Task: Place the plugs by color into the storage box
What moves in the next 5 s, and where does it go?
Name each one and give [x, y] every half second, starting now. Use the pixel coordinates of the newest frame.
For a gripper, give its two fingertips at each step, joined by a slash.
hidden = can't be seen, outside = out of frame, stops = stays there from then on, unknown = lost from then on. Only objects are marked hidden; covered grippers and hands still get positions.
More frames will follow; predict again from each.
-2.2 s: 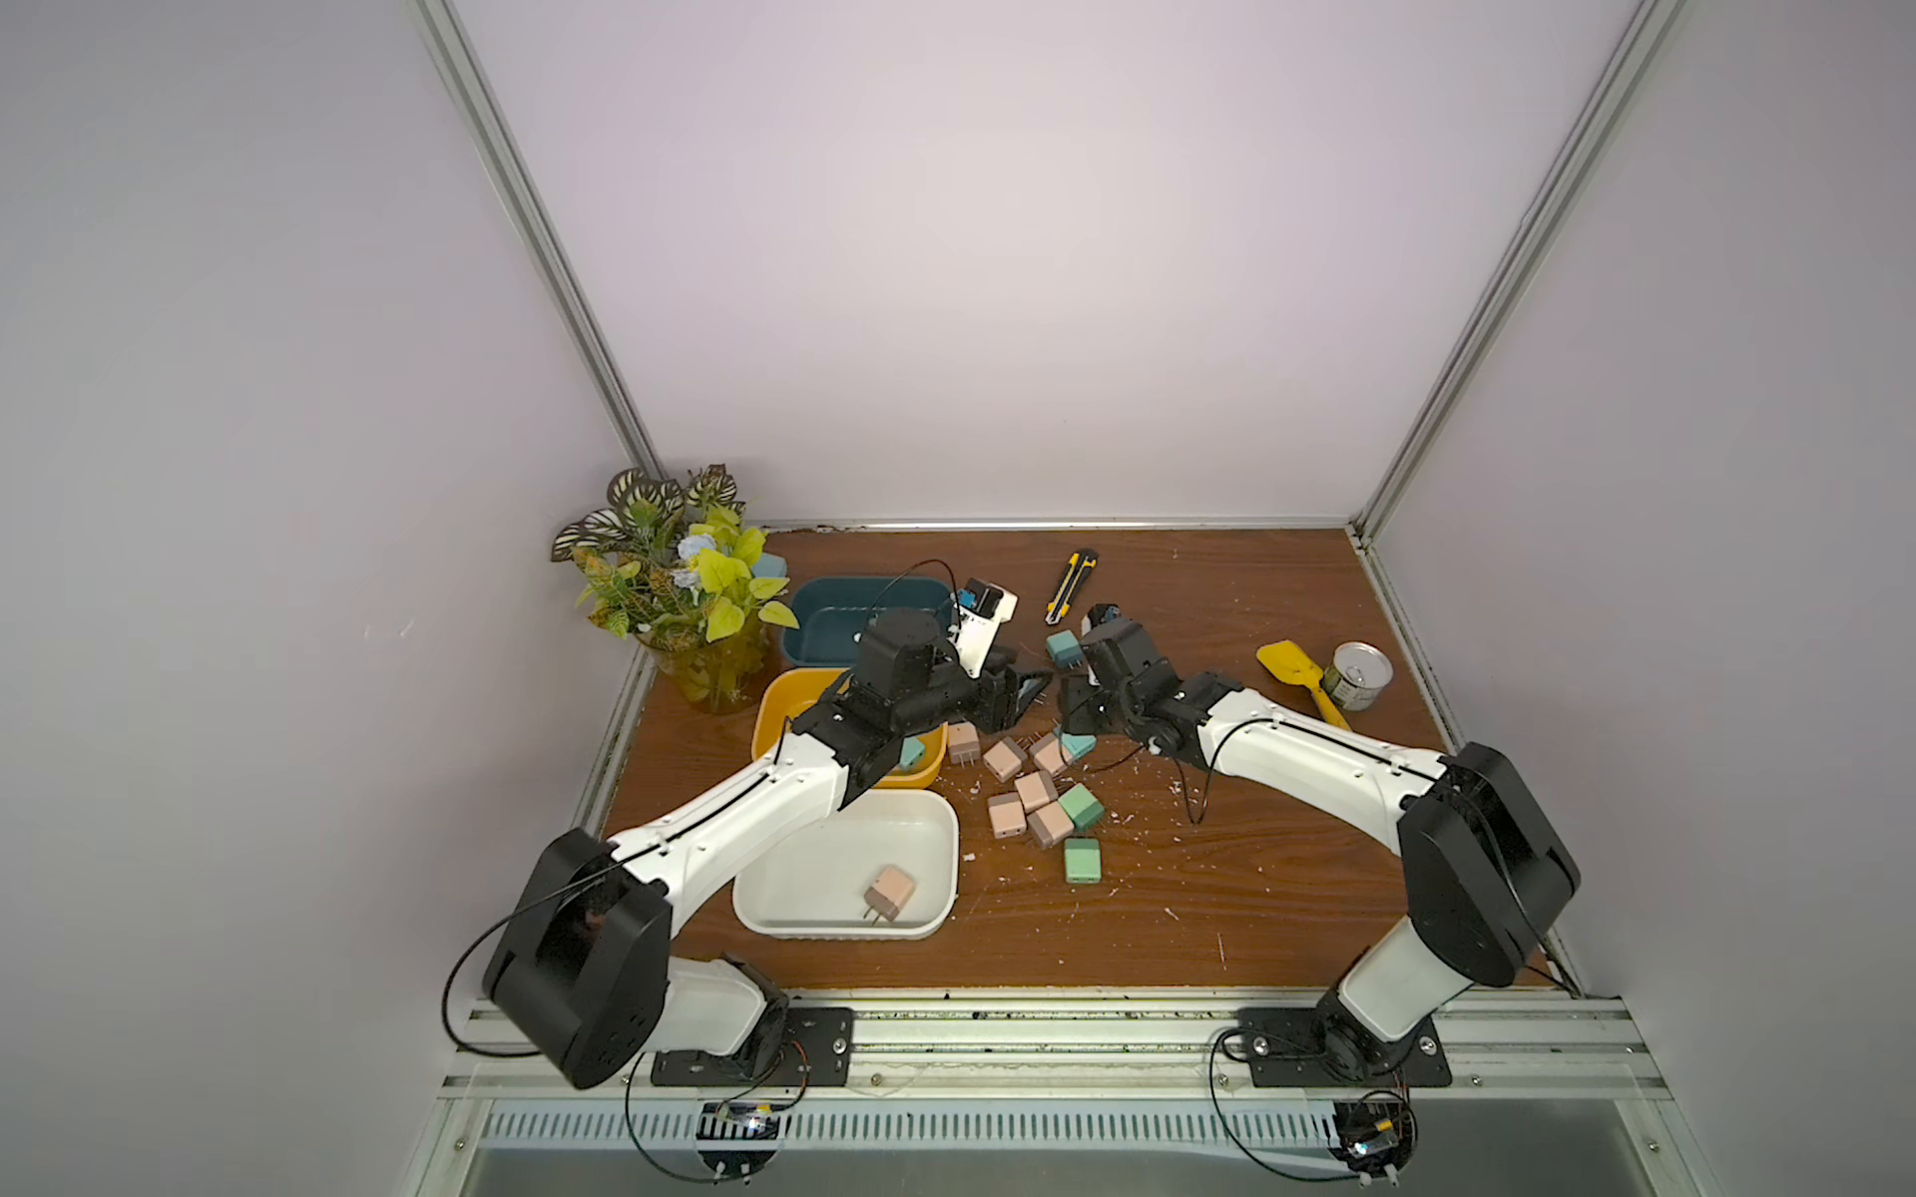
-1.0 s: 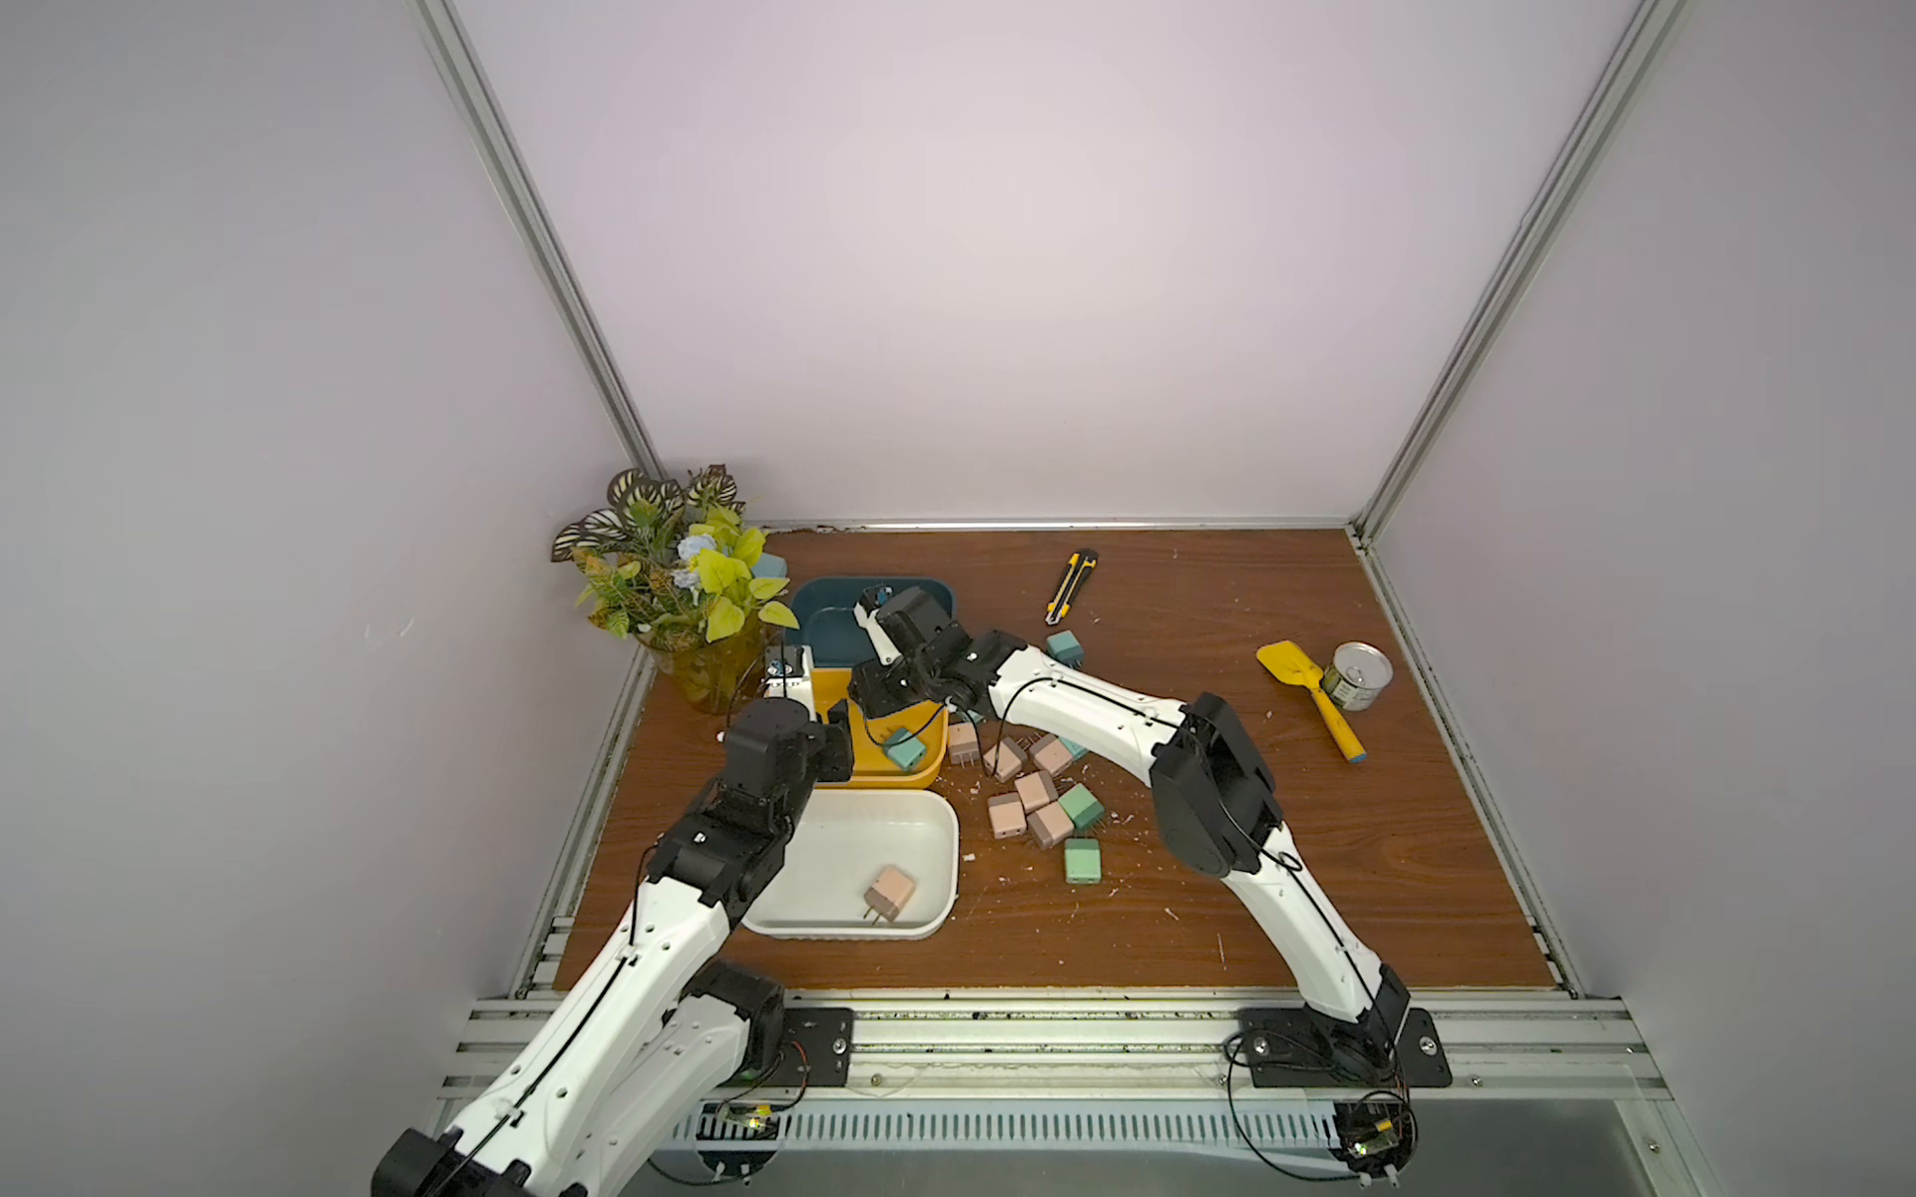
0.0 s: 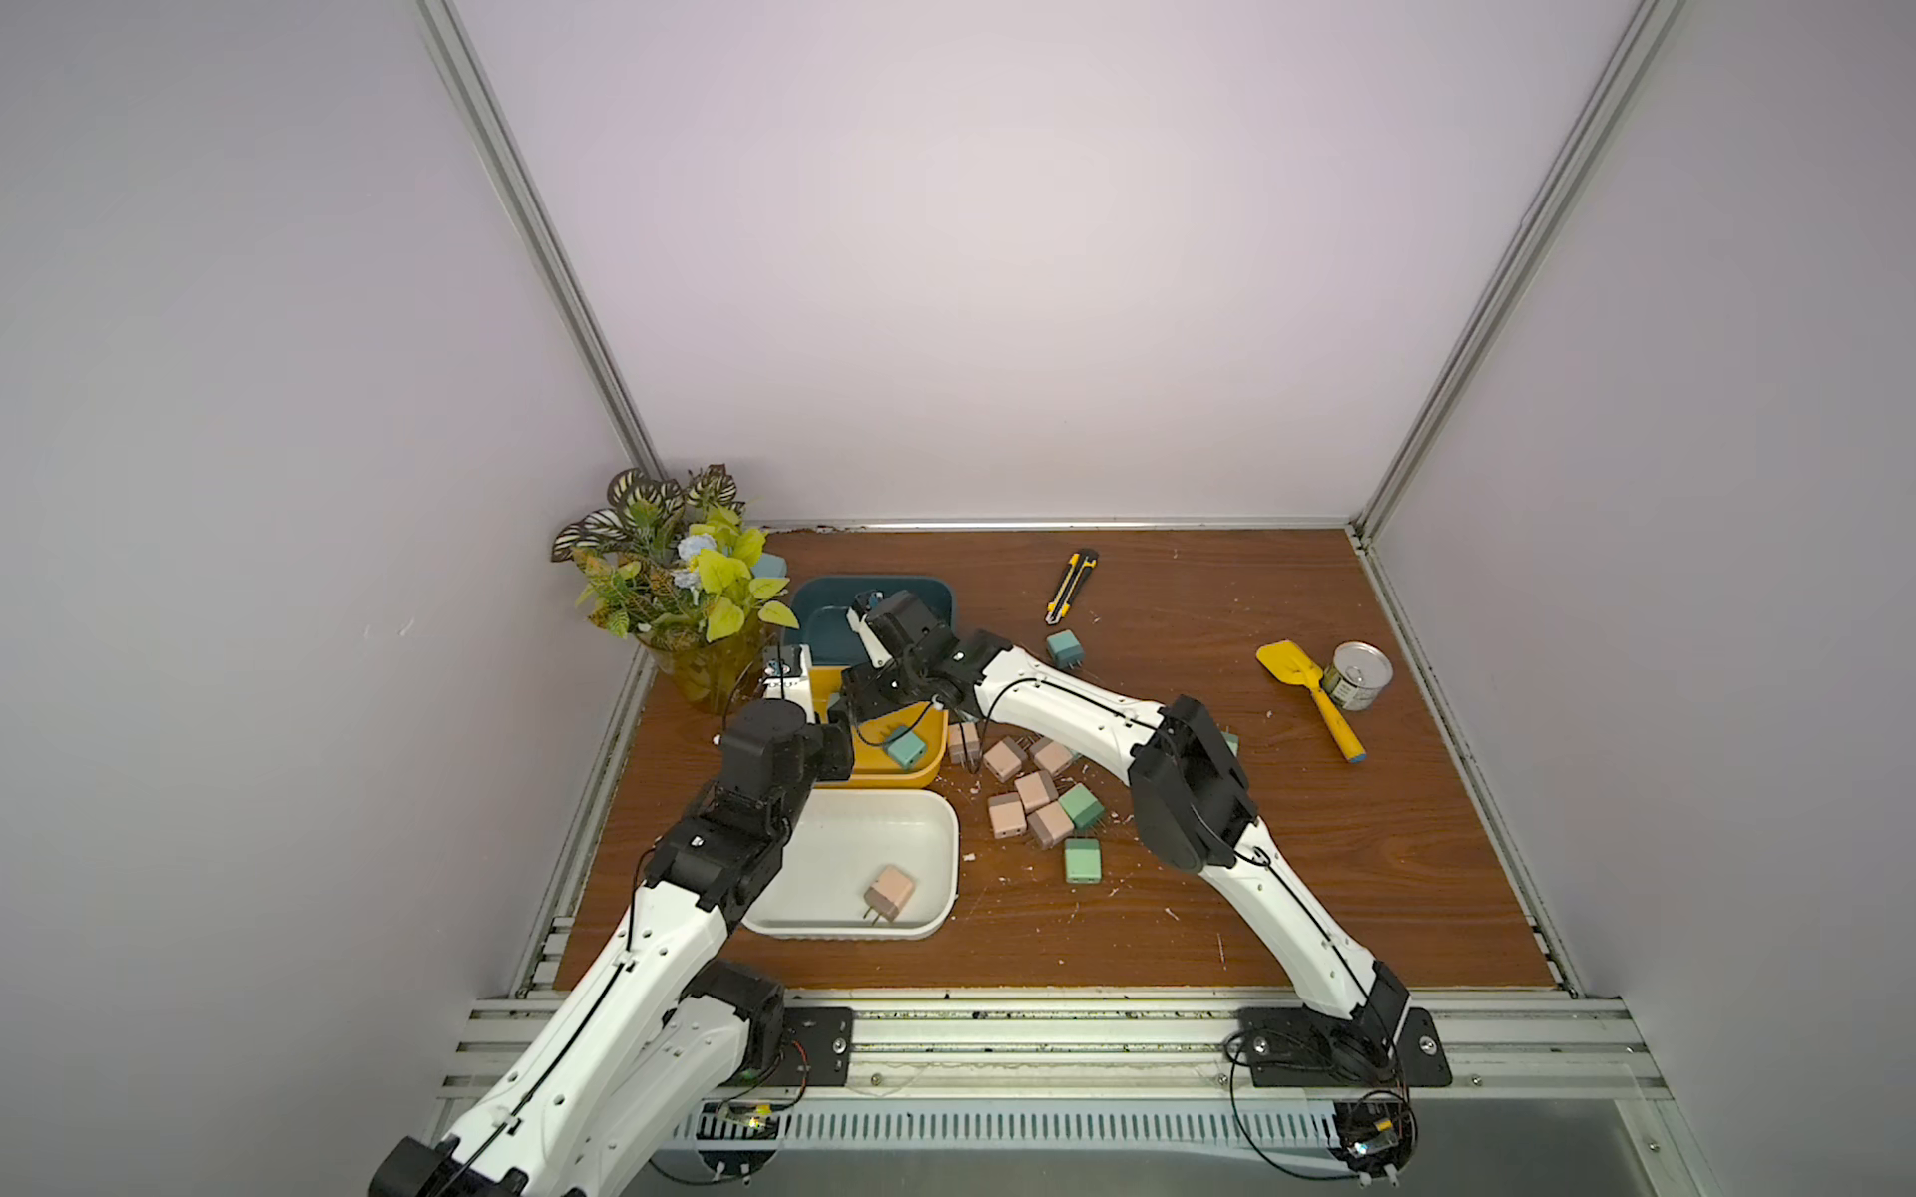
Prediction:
robot's left gripper: [798, 704]/[843, 702] [799, 700]/[844, 699] [835, 699]/[879, 705] [929, 740]/[966, 758] [1022, 746]/[1053, 770] [1041, 742]/[1069, 765] [1046, 740]/[1071, 762] [1041, 744]/[1069, 768] [1044, 745]/[1068, 766] [1046, 724]/[1071, 746] [1037, 711]/[1064, 734]
robot's right gripper: [839, 690]/[877, 675] [872, 664]/[912, 650] [968, 721]/[1005, 707] [1070, 787]/[1104, 777] [1141, 805]/[1175, 802] [1138, 824]/[1176, 821] [1122, 815]/[1156, 813] [1125, 809]/[1160, 808] [1127, 808]/[1161, 807] [1124, 807]/[1157, 806] [1100, 804]/[1131, 799]

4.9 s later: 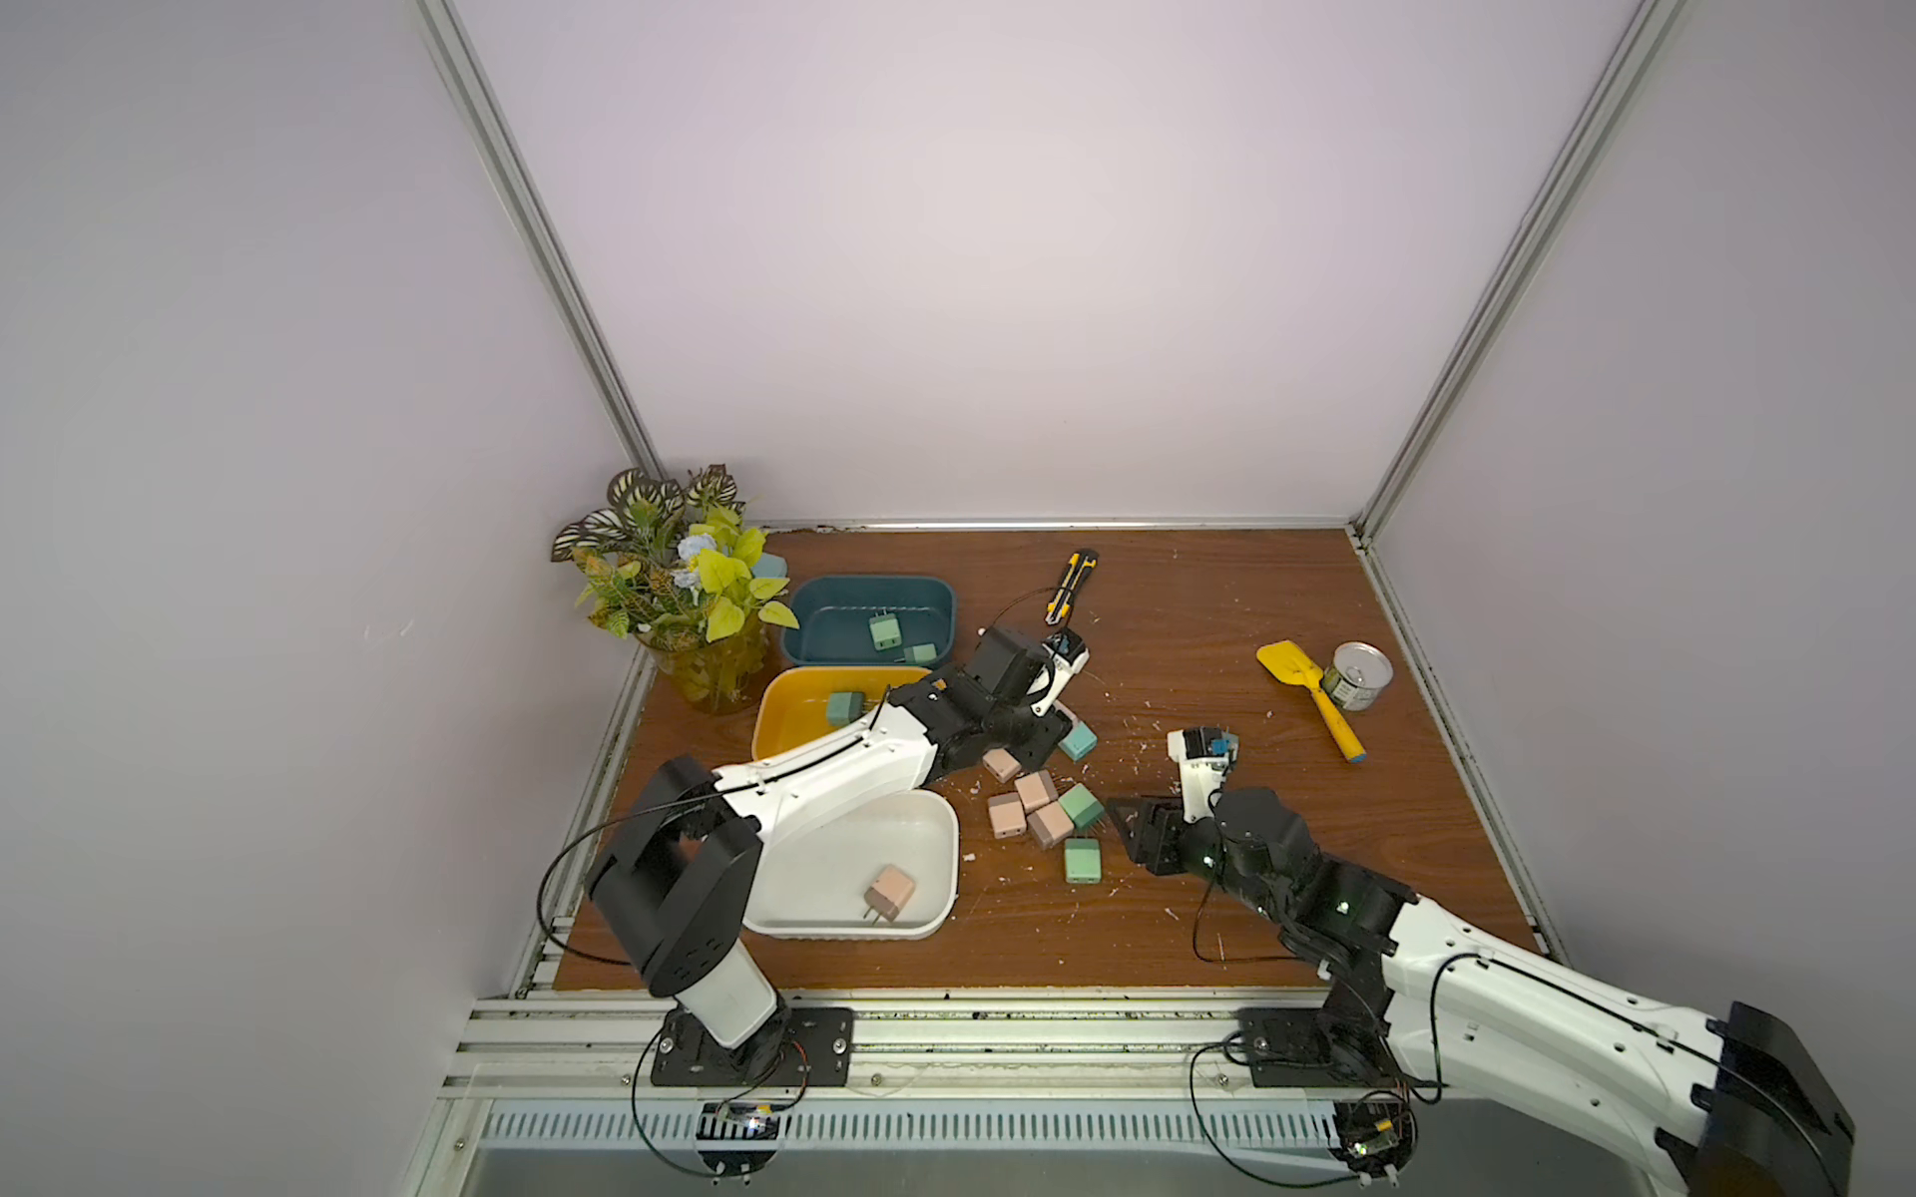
robot's left gripper: [1043, 708]/[1069, 731] [999, 766]/[1028, 785] [945, 778]/[979, 791] [895, 803]/[930, 808] [890, 801]/[933, 806] [889, 796]/[931, 802] [963, 720]/[1000, 736] [1062, 667]/[1093, 694] [1119, 657]/[1146, 682] [1117, 689]/[1142, 714] [1122, 695]/[1148, 719]
robot's right gripper: [1105, 804]/[1136, 801] [1081, 808]/[1111, 802] [1050, 800]/[1080, 793] [1045, 796]/[1076, 788] [1047, 792]/[1079, 784] [1046, 792]/[1080, 783] [1074, 774]/[1112, 767] [1160, 760]/[1204, 763] [1193, 729]/[1237, 740] [1201, 736]/[1242, 747] [1202, 745]/[1230, 752]

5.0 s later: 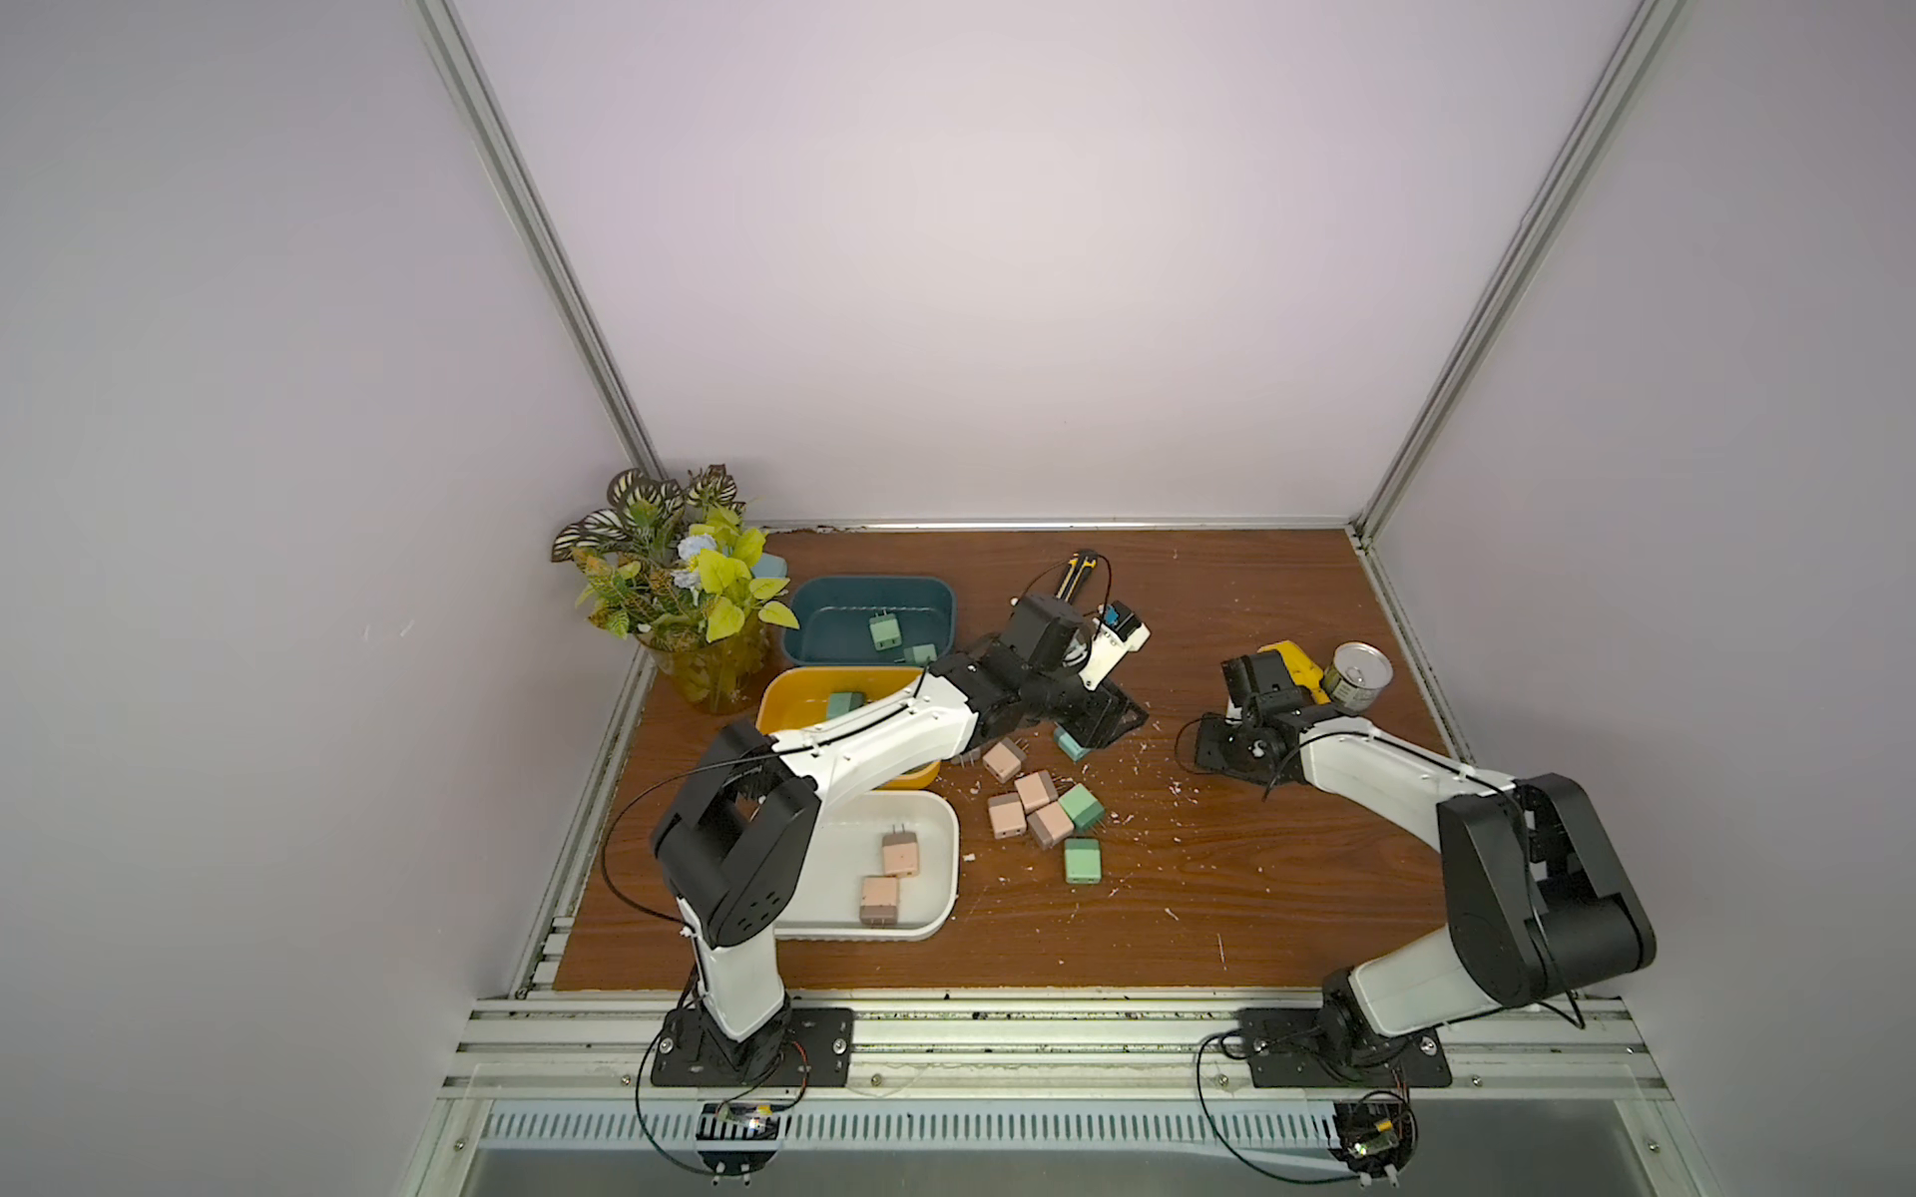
green plug: hidden hidden [1169, 704] [1082, 673] [977, 615] [925, 590] [927, 614] stops
robot's left gripper: [1122, 696]/[1148, 720] [1127, 686]/[1153, 711] [1113, 698]/[1136, 719] [999, 658]/[1022, 670] [903, 635]/[927, 639] [886, 633]/[912, 633] [886, 633]/[912, 633] [887, 631]/[913, 632] [890, 627]/[917, 628] [950, 654]/[978, 663] [1015, 713]/[1043, 733]
robot's right gripper: [1201, 745]/[1229, 753] [1207, 714]/[1235, 722] [1168, 717]/[1194, 722] [1070, 677]/[1095, 676] [969, 619]/[993, 616] [915, 587]/[937, 584] [909, 588]/[938, 585] [903, 589]/[934, 585] [917, 607]/[948, 602] [1040, 696]/[1071, 691] [1133, 775]/[1164, 774]

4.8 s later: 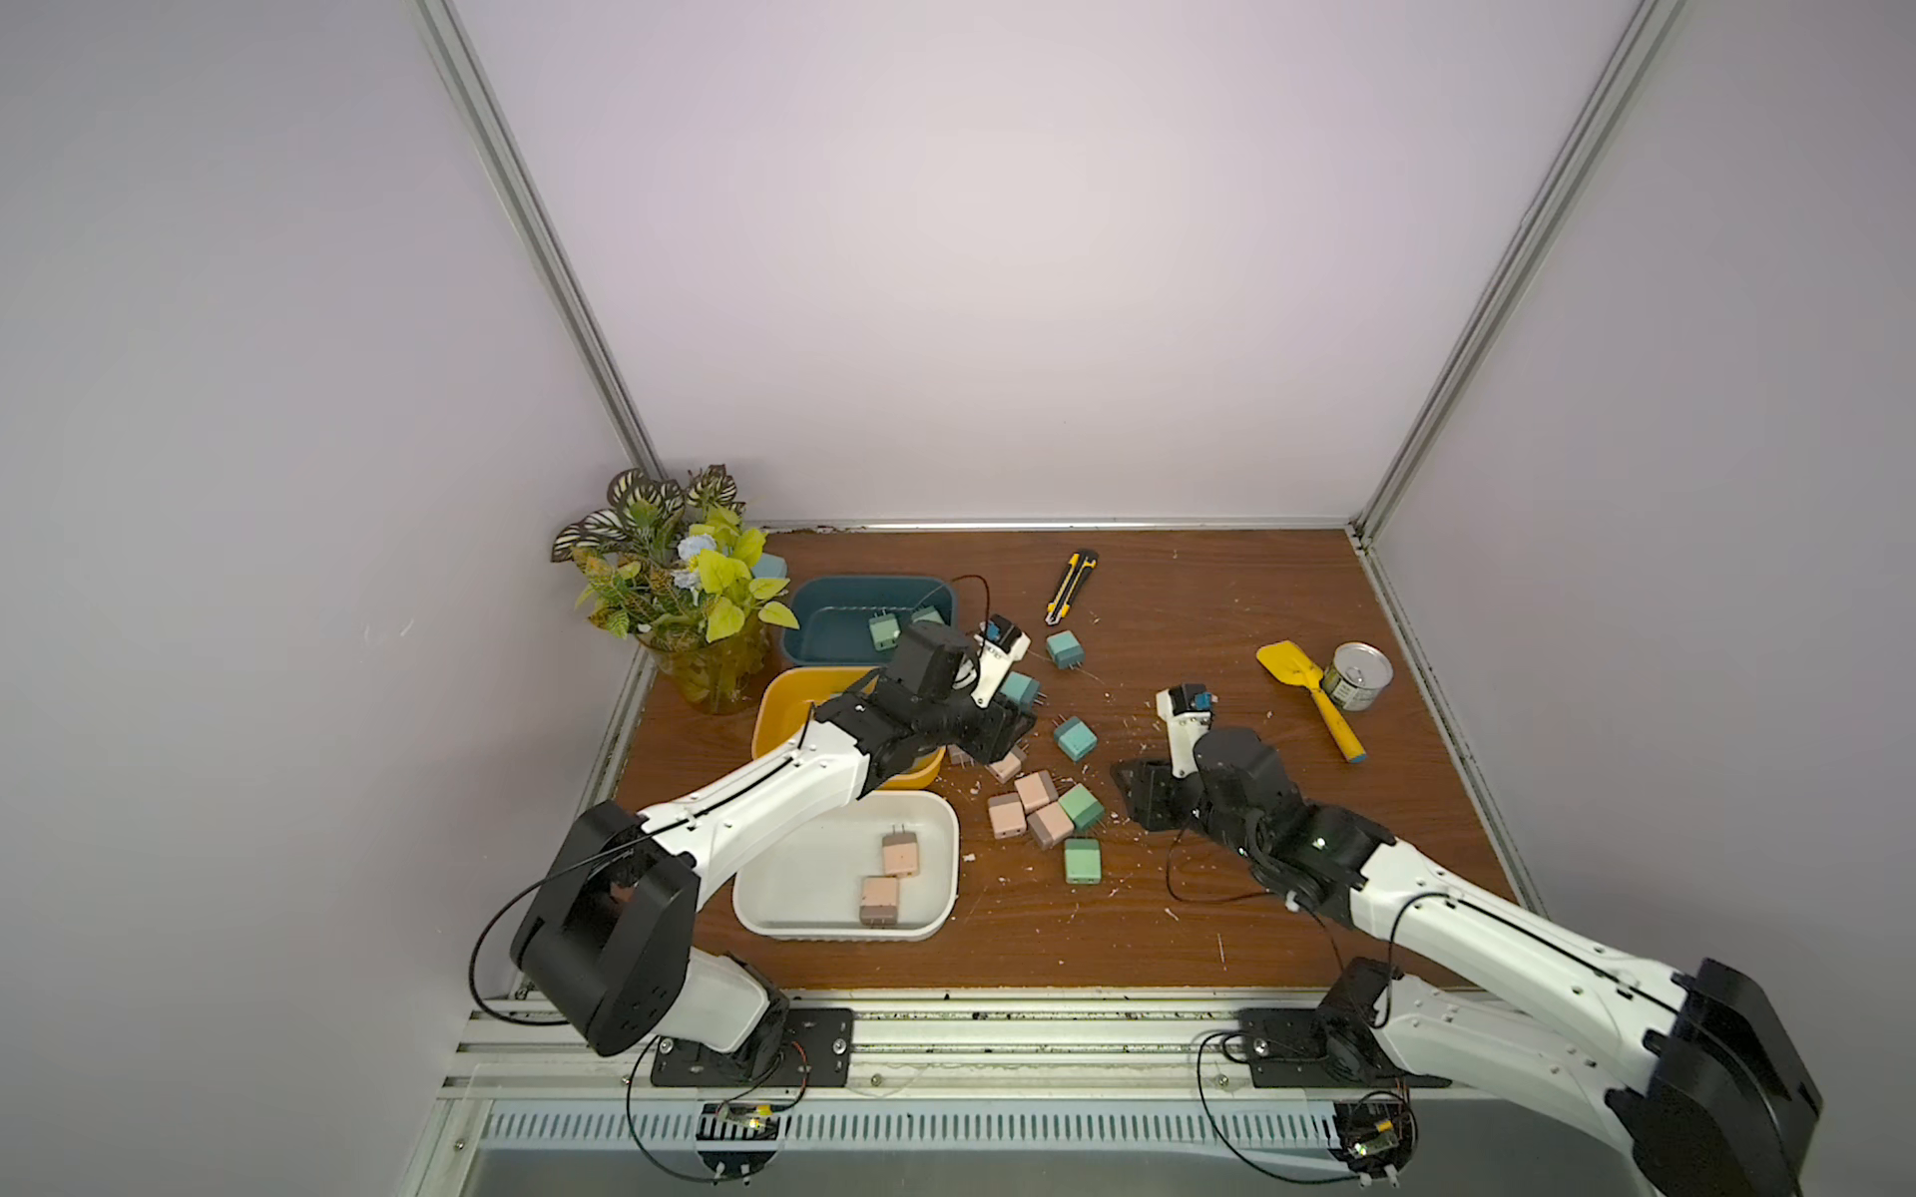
robot's left gripper: [1005, 701]/[1033, 720] [1034, 711]/[1061, 729] [1051, 711]/[1078, 732] [1066, 708]/[1094, 735] [1068, 708]/[1094, 735] [1069, 709]/[1096, 738] [1068, 720]/[1094, 746] [1070, 719]/[1094, 744] [1071, 701]/[1095, 727] [1047, 677]/[1075, 702] [968, 674]/[999, 695]
robot's right gripper: [1109, 768]/[1140, 765] [1144, 773]/[1176, 773] [1131, 780]/[1163, 779] [1138, 780]/[1170, 780] [1133, 786]/[1165, 785] [1133, 778]/[1165, 777] [1134, 778]/[1166, 777] [1133, 779]/[1165, 779] [1119, 783]/[1150, 782] [1098, 771]/[1127, 769] [1029, 756]/[1057, 751]

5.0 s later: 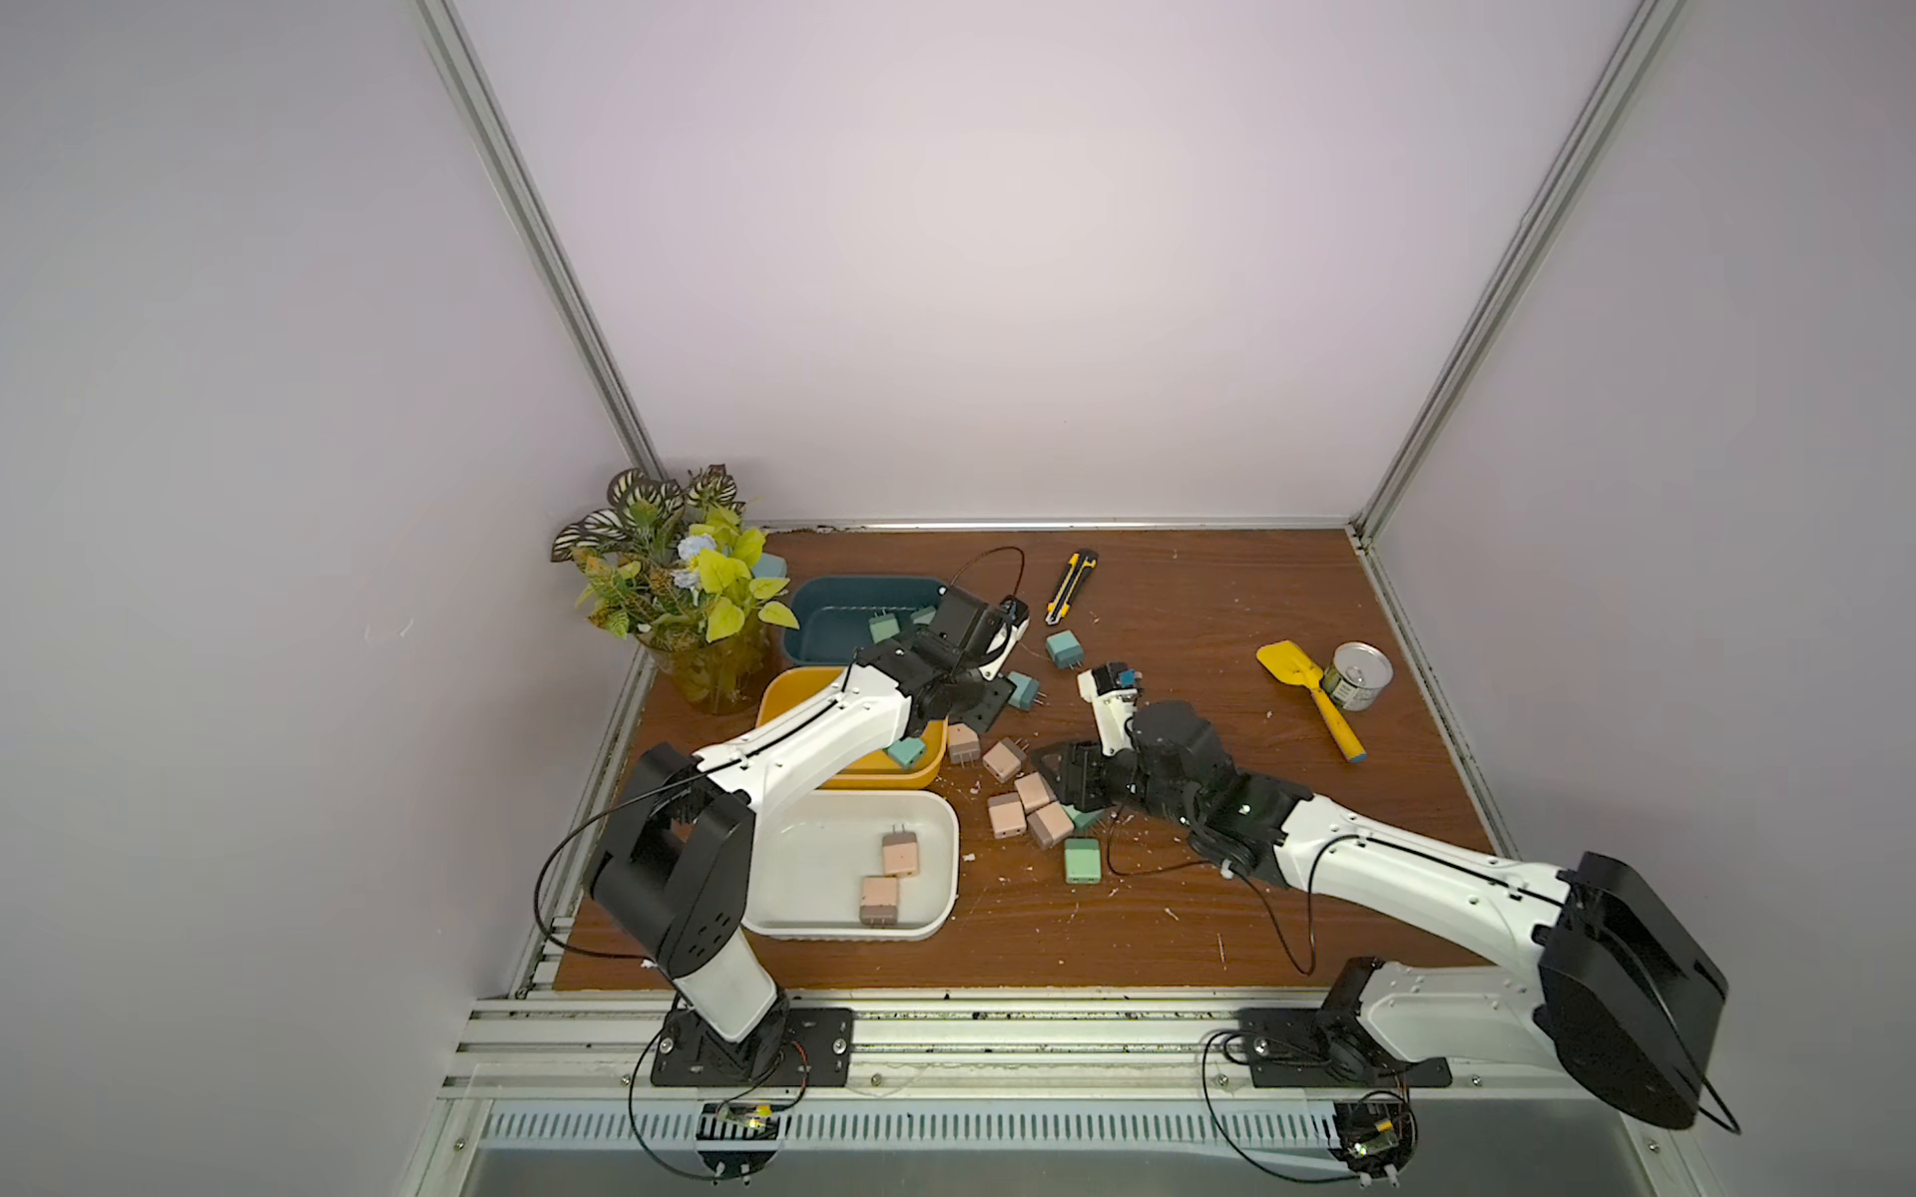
robot's left gripper: [968, 674]/[999, 695] [869, 676]/[903, 689] [866, 682]/[914, 698] [869, 680]/[917, 696] [880, 679]/[926, 694] [906, 665]/[952, 684] [933, 666]/[977, 691] [945, 672]/[988, 697] stops
robot's right gripper: [1029, 756]/[1057, 751] [948, 747]/[973, 739] [935, 763]/[961, 754] [946, 764]/[973, 754] [961, 761]/[992, 750] [1021, 786]/[1058, 776] [1067, 840]/[1106, 833] [1065, 870]/[1105, 860] [1054, 862]/[1085, 854] [1059, 872]/[1095, 862] [1065, 857]/[1095, 849]

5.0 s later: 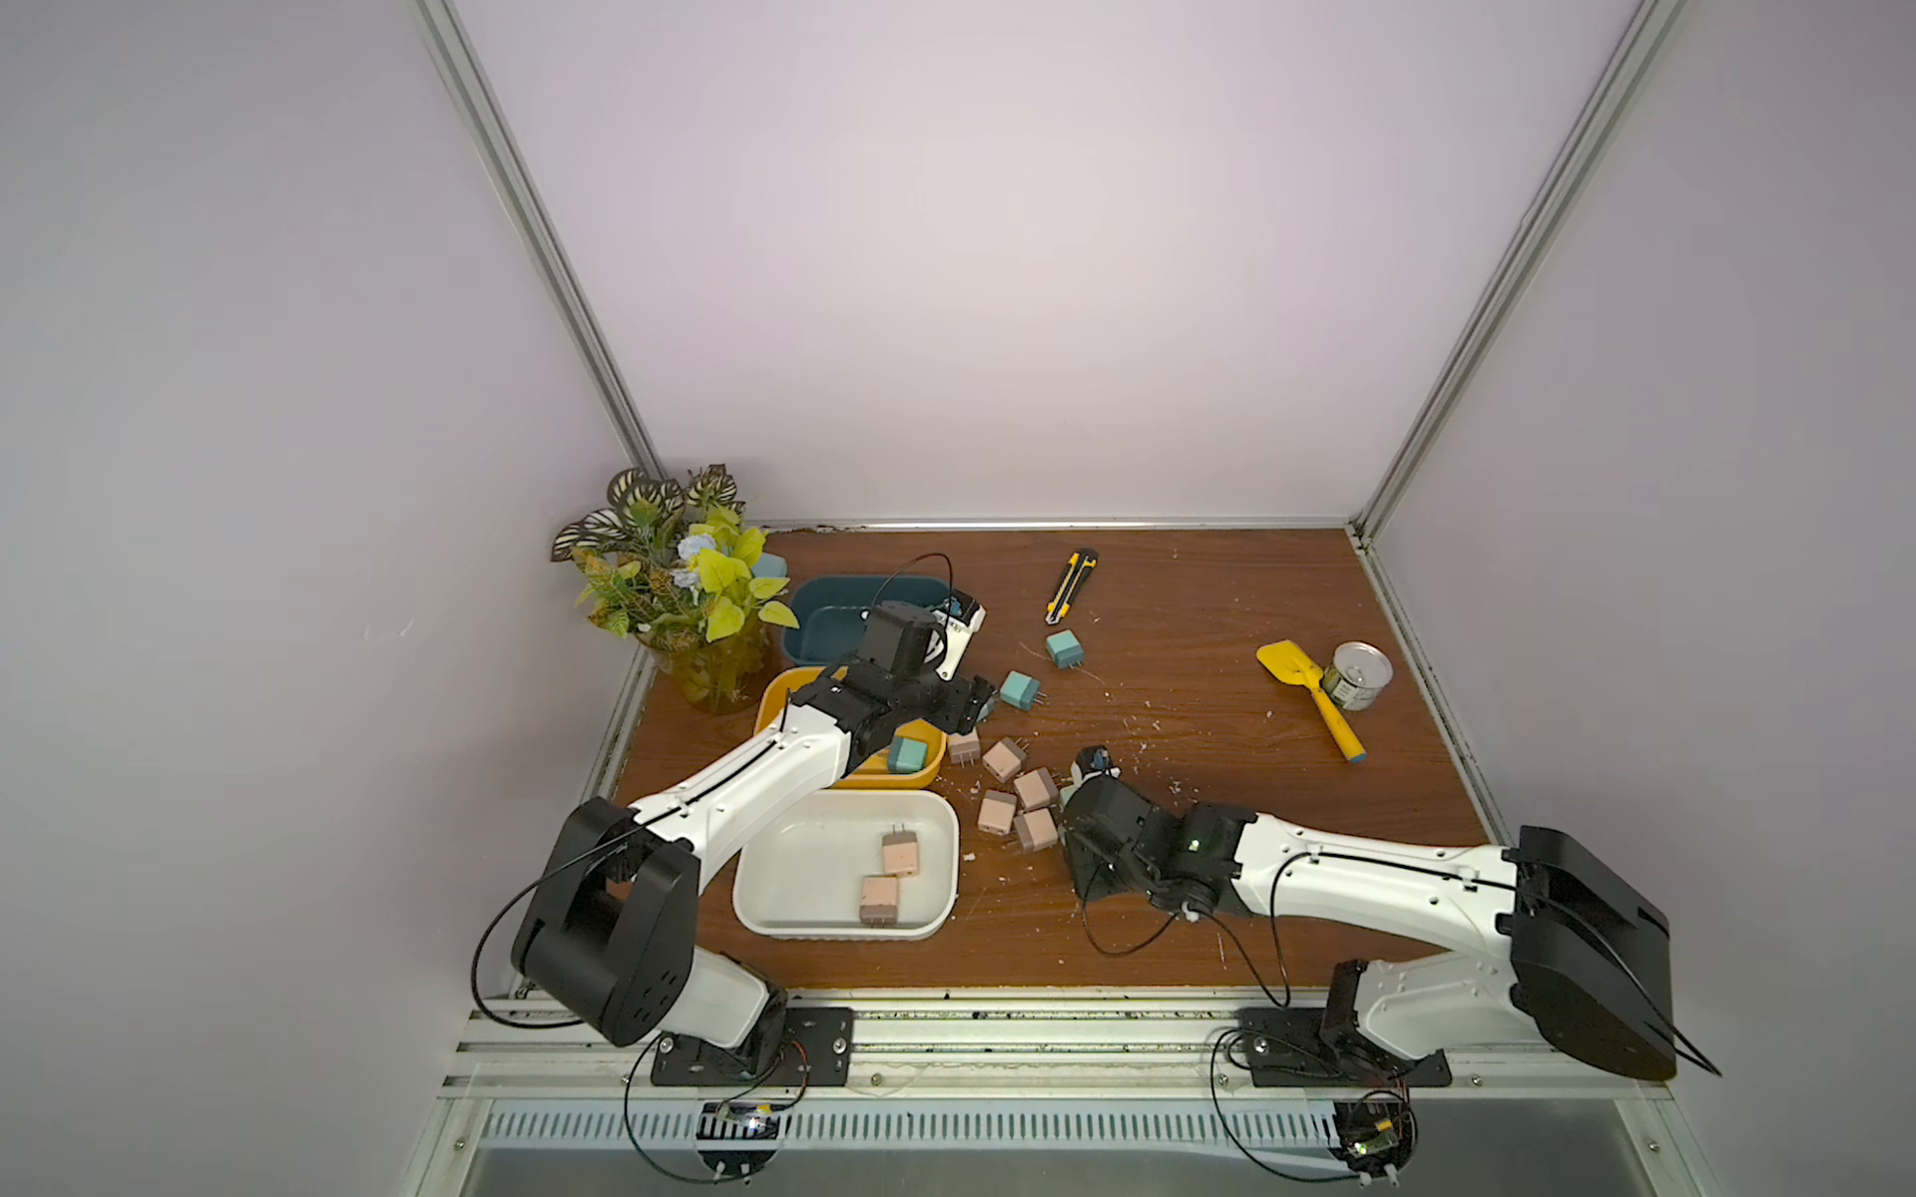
robot's left gripper: [948, 664]/[993, 690] [937, 658]/[983, 681] [862, 624]/[910, 631] [848, 620]/[900, 625] [822, 593]/[874, 595] [816, 600]/[865, 595] [818, 595]/[867, 590] [818, 588]/[867, 583] [826, 600]/[872, 596] [889, 612]/[937, 619] [984, 653]/[1030, 674]
robot's right gripper: [1065, 856]/[1095, 847] [1014, 792]/[1044, 782] [952, 702]/[980, 693] [904, 640]/[930, 633] [886, 624]/[912, 619] [888, 623]/[922, 618] [865, 569]/[881, 566] [883, 613]/[899, 612] [906, 584]/[925, 582] [990, 652]/[1016, 647] [1115, 691]/[1151, 688]

